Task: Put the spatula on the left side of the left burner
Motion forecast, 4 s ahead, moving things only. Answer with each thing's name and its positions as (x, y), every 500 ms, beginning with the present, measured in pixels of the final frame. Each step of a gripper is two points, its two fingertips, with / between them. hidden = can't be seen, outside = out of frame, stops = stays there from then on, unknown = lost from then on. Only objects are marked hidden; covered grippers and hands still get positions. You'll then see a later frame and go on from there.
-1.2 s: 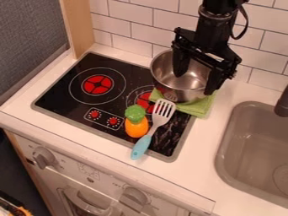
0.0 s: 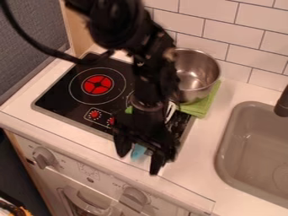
white spatula with blue handle: (153, 128) (154, 130) (155, 135) (166, 81) (118, 61) (104, 64) (90, 67) (88, 67) (88, 70)
black robot gripper: (122, 156)/(154, 174) (121, 158)/(149, 170) (126, 165)/(140, 171) (141, 117)/(153, 122) (93, 86)/(107, 90) (80, 87)/(92, 91) (67, 87)/(78, 92) (62, 87)/(76, 91) (58, 88)/(81, 94)

